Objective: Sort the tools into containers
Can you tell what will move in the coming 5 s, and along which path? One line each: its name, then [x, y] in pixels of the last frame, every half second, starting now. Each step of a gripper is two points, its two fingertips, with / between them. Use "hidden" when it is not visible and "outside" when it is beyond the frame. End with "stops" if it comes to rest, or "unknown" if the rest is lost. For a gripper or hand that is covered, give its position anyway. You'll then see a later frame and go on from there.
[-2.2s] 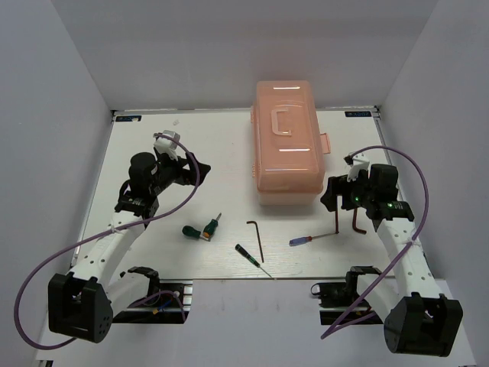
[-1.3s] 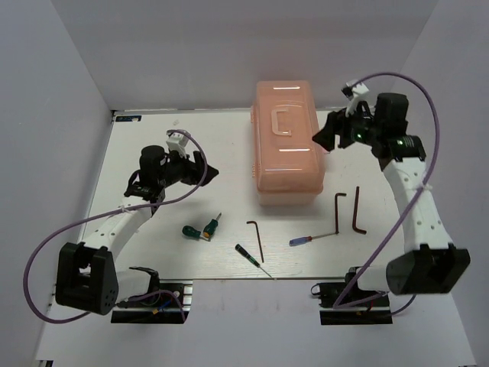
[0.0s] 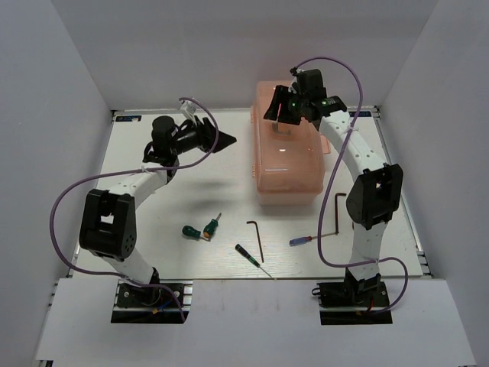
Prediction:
pink plastic toolbox: [288, 142] [288, 142] [288, 142] [288, 142] [288, 142] [287, 142] [286, 142] [286, 142] [282, 137] [275, 136] [269, 144]
robot's left gripper: [227, 137]/[236, 140] [242, 123]/[250, 127] [263, 125]/[270, 128] [274, 122]/[285, 124] [277, 121]/[290, 123] [280, 120]/[287, 121] [281, 121]/[285, 121] [283, 119]/[287, 119] [271, 110]/[275, 109] [217, 117]/[219, 117] [175, 131]/[195, 126]
robot's right gripper: [265, 118]/[278, 121] [267, 117]/[277, 121] [269, 115]/[278, 119] [269, 115]/[278, 120] [275, 107]/[287, 113] [334, 127]/[348, 133] [328, 146]/[337, 153] [328, 149]/[329, 149] [331, 145]/[332, 145] [334, 143]/[335, 144] [338, 143]/[339, 144]

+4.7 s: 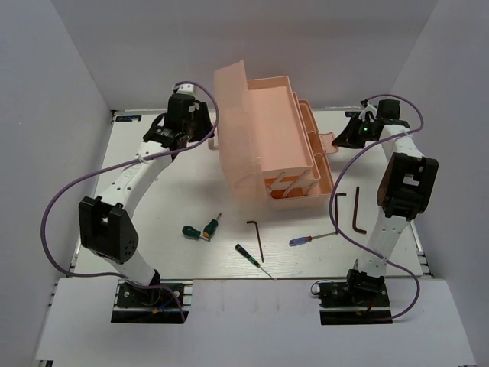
pink plastic toolbox: [272, 139] [267, 148] stops
medium brown hex key: [338, 212] [338, 212] [338, 212] [338, 212] [338, 212] [345, 216] [352, 213] [342, 174] [308, 179] stops
robot's left gripper: [197, 131]/[211, 128] [162, 130]/[184, 125] [180, 161]/[180, 161] [179, 213]/[195, 211] [183, 208]/[198, 207] [192, 210]/[205, 210] [218, 219]/[228, 222] [242, 232]/[253, 237] [250, 232]/[263, 236] [256, 237]/[267, 240] [260, 237]/[264, 237]
robot's right gripper: [334, 143]/[336, 144] [337, 144]/[339, 144] [345, 155]/[362, 157] [343, 209]/[351, 208] [333, 211]/[341, 211] [343, 210]/[344, 210] [351, 212]/[351, 212] [343, 177]/[344, 177] [306, 165]/[316, 165] [328, 169]/[339, 169] [341, 177]/[352, 178]

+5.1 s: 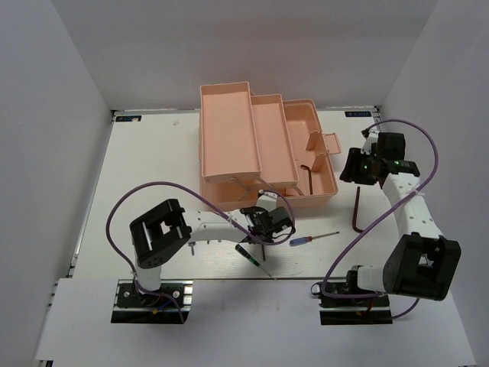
thin brown hex key: [260, 239] [263, 239] [280, 237] [299, 232] [312, 186] [308, 173] stops
thick brown hex key: [357, 212] [357, 212] [357, 212] [357, 212] [357, 212] [357, 212] [357, 212] [357, 212] [358, 212] [348, 195] [319, 153]
robot's left gripper: [261, 237]/[263, 237] [264, 238]/[265, 238] [276, 242]/[277, 243] [307, 231]/[308, 232] [320, 169]/[321, 169] [305, 151]/[321, 155] [293, 168]/[297, 170] [231, 198]/[248, 214] [224, 200]/[241, 215] [234, 215]/[246, 227] [226, 240]/[242, 246]
robot's right gripper: [341, 177]/[352, 179] [344, 181]/[355, 183] [343, 181]/[361, 185] [350, 188]/[367, 192] [365, 197]/[367, 197] [358, 200]/[369, 204] [357, 208]/[368, 212] [351, 208]/[361, 210] [356, 212]/[359, 212] [359, 192]/[359, 192] [314, 157]/[314, 157]

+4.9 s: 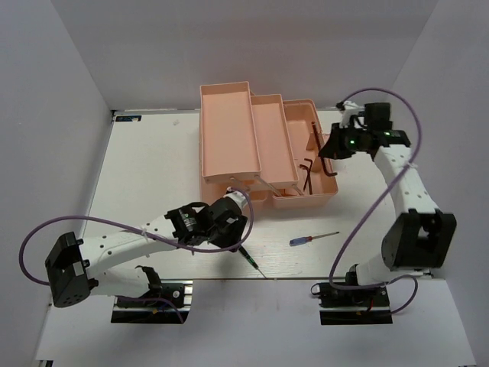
slim black and green screwdriver: [251, 260] [251, 260] [251, 260] [250, 258] hidden hidden hidden hidden [279, 153] stops
blue-handled screwdriver: [312, 239] [312, 239] [312, 239] [312, 239] [312, 239] [312, 239] [312, 239] [312, 239] [316, 239] [319, 204] [294, 146]
thick brown hex key: [322, 151] [306, 164] [302, 170] stops
robot's left gripper: [226, 238]/[239, 244] [234, 256]/[253, 258] [241, 255]/[259, 253] [251, 253]/[251, 253] [272, 241]/[272, 241] [280, 203]/[280, 203] [278, 131]/[278, 131] [263, 131]/[279, 132] [257, 130]/[278, 130] [195, 212]/[207, 213] [197, 233]/[214, 235]
robot's right gripper: [321, 154]/[321, 154] [304, 155]/[314, 155] [312, 191]/[322, 188] [314, 214]/[323, 204] [312, 249]/[312, 229] [308, 245]/[307, 227] [306, 246]/[304, 228] [306, 246]/[304, 233] [308, 240]/[308, 240] [311, 206]/[311, 204] [287, 139]/[289, 138]

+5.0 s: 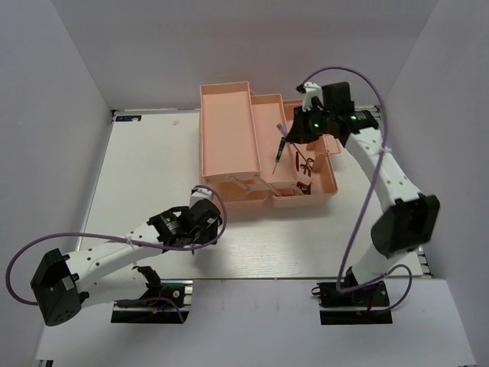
stubby green screwdriver with orange cap: hidden hidden hidden hidden hidden [226, 201] [235, 169] hidden [216, 148] [209, 148] [209, 148]
blue-handled screwdriver: [293, 144] [271, 155] [267, 157] stops
robot's left gripper: [197, 233]/[214, 235] [201, 234]/[216, 236] [201, 231]/[214, 232] [209, 225]/[218, 226] [208, 230]/[214, 230] [228, 215]/[233, 218] [233, 150]/[240, 151] [213, 134]/[233, 134] [180, 222]/[201, 221] [183, 245]/[200, 244] [192, 233]/[198, 232]
robot's right gripper: [287, 139]/[289, 138] [266, 138]/[281, 137] [287, 153]/[306, 149] [289, 165]/[306, 162] [290, 166]/[306, 163] [294, 182]/[296, 180] [281, 220]/[281, 220] [273, 225]/[276, 214] [306, 190]/[306, 190] [316, 192]/[317, 192] [304, 198]/[324, 190]

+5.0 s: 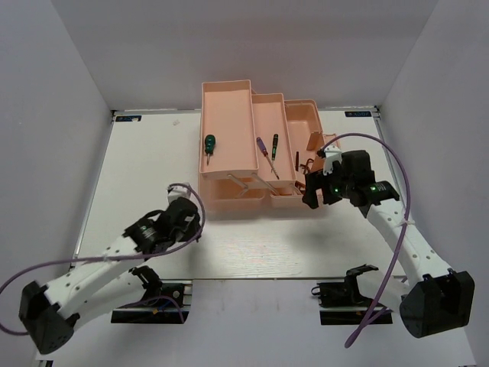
stubby green screwdriver: [195, 229] hidden hidden [233, 140] [233, 140] [234, 140] [245, 139] [256, 138] [258, 138] stops
stubby green screwdriver with orange cap: [209, 148] hidden hidden [209, 148] [209, 148] [210, 148] [221, 148] [232, 147] [234, 147] stops
slim black and green screwdriver: [274, 151] [274, 151] [274, 151] [274, 151] [274, 151] [275, 151] [281, 152] [288, 152] [291, 152] [291, 152] hidden
robot's left gripper: [194, 229]/[200, 228] [230, 158]/[236, 159] [222, 135]/[244, 135] [159, 183]/[172, 179] [169, 229]/[184, 221] [187, 236]/[200, 228] [201, 227]/[211, 220] [203, 213]/[211, 208] [205, 199]/[210, 194] [207, 199]/[212, 194] [208, 193]/[213, 188]
robot's right gripper: [304, 199]/[323, 191] [298, 209]/[304, 203] [287, 226]/[289, 210] [246, 212]/[244, 198] [222, 209]/[220, 194] [223, 201]/[223, 201] [229, 200]/[229, 200] [230, 199]/[230, 198] [230, 209]/[231, 191] [237, 204]/[237, 204] [274, 158]/[274, 158]

